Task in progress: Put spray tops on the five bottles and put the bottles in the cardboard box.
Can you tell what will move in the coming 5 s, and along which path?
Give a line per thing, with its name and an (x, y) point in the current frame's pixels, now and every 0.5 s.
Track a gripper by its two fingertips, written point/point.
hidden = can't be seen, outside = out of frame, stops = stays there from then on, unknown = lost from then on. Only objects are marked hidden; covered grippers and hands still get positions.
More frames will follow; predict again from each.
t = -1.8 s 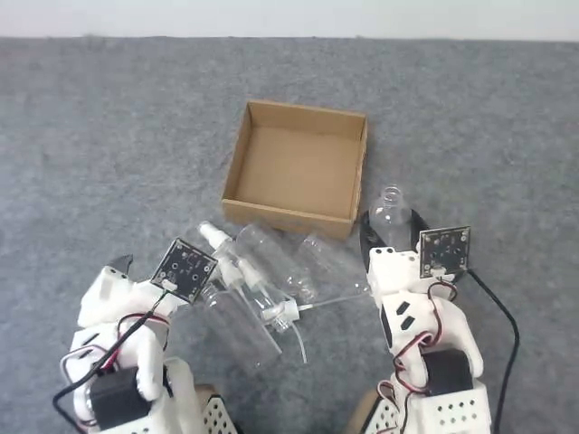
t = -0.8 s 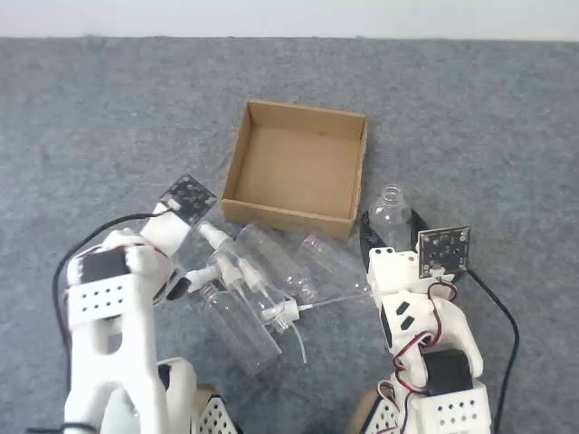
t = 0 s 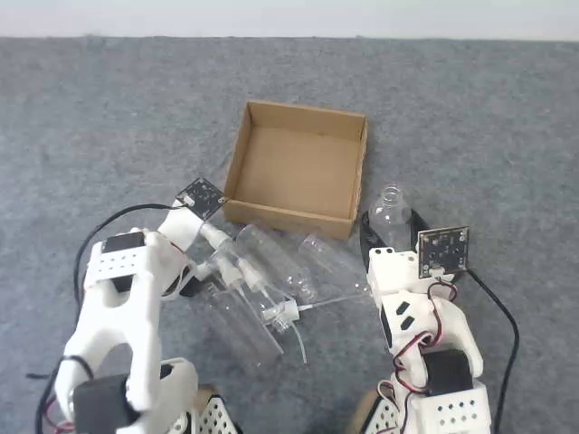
white spray top with tube: (195, 276) (189, 266) (188, 268) (174, 262) (164, 260) stops
left gripper: (179, 268)/(201, 288) (178, 267)/(194, 283) (178, 267)/(191, 281) (161, 263)/(172, 275) (134, 269)/(154, 286) (119, 270)/(149, 289) (131, 253)/(158, 273) (140, 246)/(166, 265) (148, 241)/(173, 260) (156, 237)/(180, 254) (161, 236)/(185, 251)

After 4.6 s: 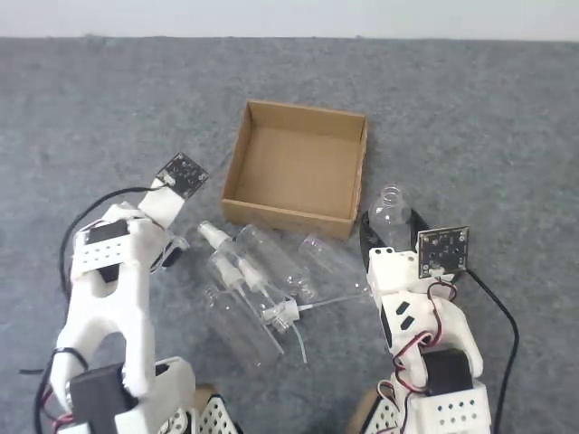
white spray top with tube: (163, 259) (164, 258) (166, 256) hidden hidden hidden (159, 240) (150, 216) (139, 191) (135, 167) (144, 156)
left gripper: (157, 236)/(182, 253) (162, 236)/(186, 251) (166, 236)/(189, 249) (167, 236)/(188, 246) (166, 237)/(184, 244) (165, 238)/(180, 241) (152, 217)/(167, 219) (141, 191)/(157, 193) (128, 165)/(145, 165) (121, 138)/(139, 137) (129, 125)/(148, 123)

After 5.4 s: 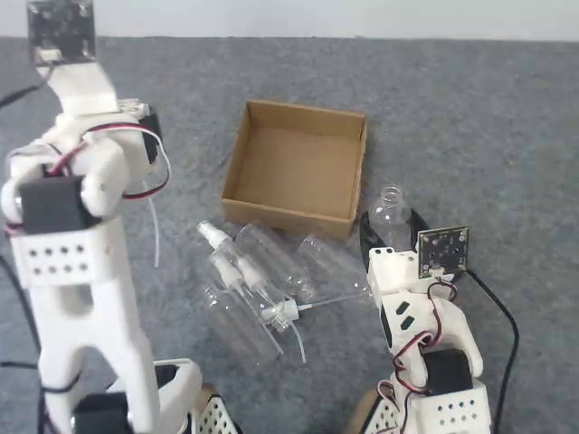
clear plastic bottle: (391, 226) (391, 226) (377, 229) (356, 239) (323, 259) (306, 270) (300, 275) (298, 278) (300, 275) (308, 267) (308, 267)
white spray top with tube: (140, 152) (176, 160) (183, 161) (186, 164) (184, 172) (185, 178) (190, 182) (197, 183) (201, 179) (252, 203) (267, 211)
left gripper: (126, 115)/(147, 110) (155, 131)/(185, 126) (160, 127)/(187, 124) (159, 131)/(184, 128) (150, 145)/(175, 141) (150, 153)/(174, 147) (155, 156)/(178, 151) (164, 156)/(186, 152) (170, 153)/(192, 148) (229, 171)/(252, 174) (247, 179)/(269, 183)
right gripper: (366, 212)/(412, 210) (366, 212)/(412, 210) (351, 217)/(396, 211) (328, 230)/(371, 218) (294, 256)/(333, 235) (277, 270)/(313, 244) (272, 277)/(306, 248) (270, 279)/(303, 250) (273, 277)/(306, 247) (280, 264)/(315, 238) (280, 264)/(315, 238)

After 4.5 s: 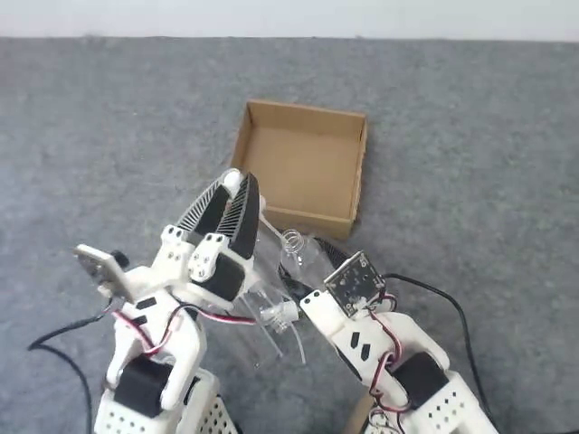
clear plastic bottle: (308, 267) (308, 267) (308, 267) (308, 267) (309, 264) (314, 259) (322, 254) stops
white spray top with tube: (252, 203) (267, 211) (281, 218) (292, 223) (294, 224) (298, 229) (307, 227) (312, 225) stops
left gripper: (229, 171)/(252, 174) (247, 179)/(269, 183) (264, 187)/(286, 192) (279, 193)/(300, 199) (281, 195)/(302, 200) (287, 200)/(308, 206) (294, 203)/(318, 212) (296, 205)/(322, 215) (292, 205)/(320, 214) stops
right gripper: (280, 264)/(315, 238) (280, 264)/(315, 238) (280, 264)/(315, 238) (280, 264)/(315, 238) (281, 261)/(317, 234) (286, 254)/(322, 227) (293, 248)/(330, 222) (296, 245)/(334, 219) (294, 246)/(331, 221) stops

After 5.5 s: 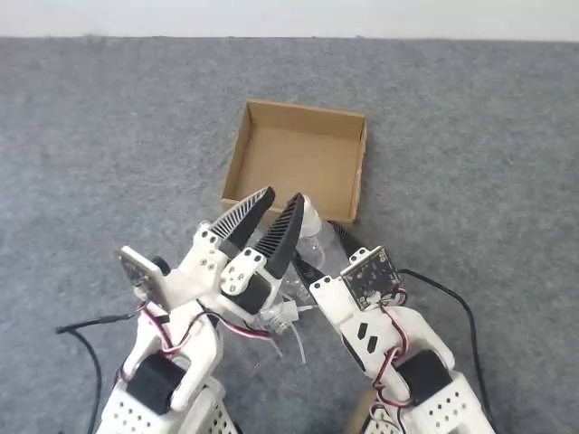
clear plastic bottle: (321, 252) (321, 252) (324, 250) (319, 252) (320, 256) (324, 254) (322, 250) (333, 244) (344, 237) (347, 225) (339, 205)
white spray top with tube: (309, 221) (312, 220) (313, 218) (305, 222) (315, 231) (332, 254) (333, 253) (343, 247) (354, 241) (356, 228) (347, 204)
left gripper: (271, 187)/(300, 193) (270, 194)/(298, 199) (250, 187)/(277, 190) (245, 187)/(272, 188) (276, 202)/(302, 209) (292, 217)/(317, 228) (205, 186)/(233, 188) (187, 198)/(213, 197) (168, 209)/(193, 205) (157, 216)/(181, 211) (157, 216)/(181, 211)
right gripper: (292, 247)/(329, 222) (292, 247)/(330, 222) (296, 242)/(334, 219) (290, 246)/(328, 223) (290, 249)/(328, 225) (293, 249)/(325, 225) (294, 245)/(327, 224) (304, 236)/(338, 216) (314, 227)/(350, 208) (316, 214)/(354, 196) (309, 196)/(347, 179)

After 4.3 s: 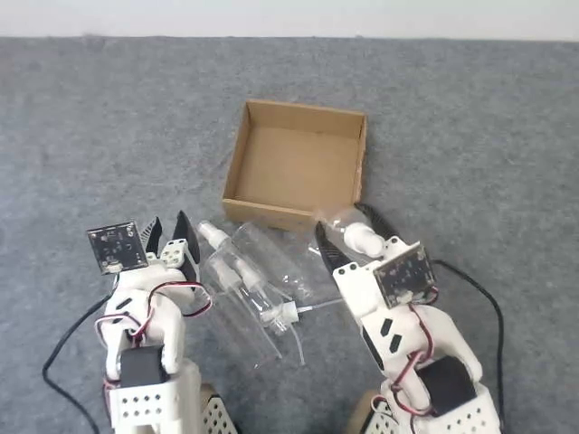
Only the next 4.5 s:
clear plastic bottle: (350, 232) (342, 213) (334, 194) (325, 175) (312, 161) (300, 151) (289, 142) (279, 138) (275, 139) (271, 141)
white spray top with tube: (360, 238) (350, 214) (341, 189) (329, 165) (311, 144) (298, 130) (290, 121) hidden hidden hidden
right gripper: (319, 222)/(356, 203) (312, 203)/(350, 186) (304, 185)/(343, 169) (296, 169)/(334, 152) (283, 158)/(320, 141) (273, 146)/(309, 132) (264, 136)/(298, 124) (257, 134)/(290, 122) (255, 136)/(287, 124) (252, 138)/(284, 126)

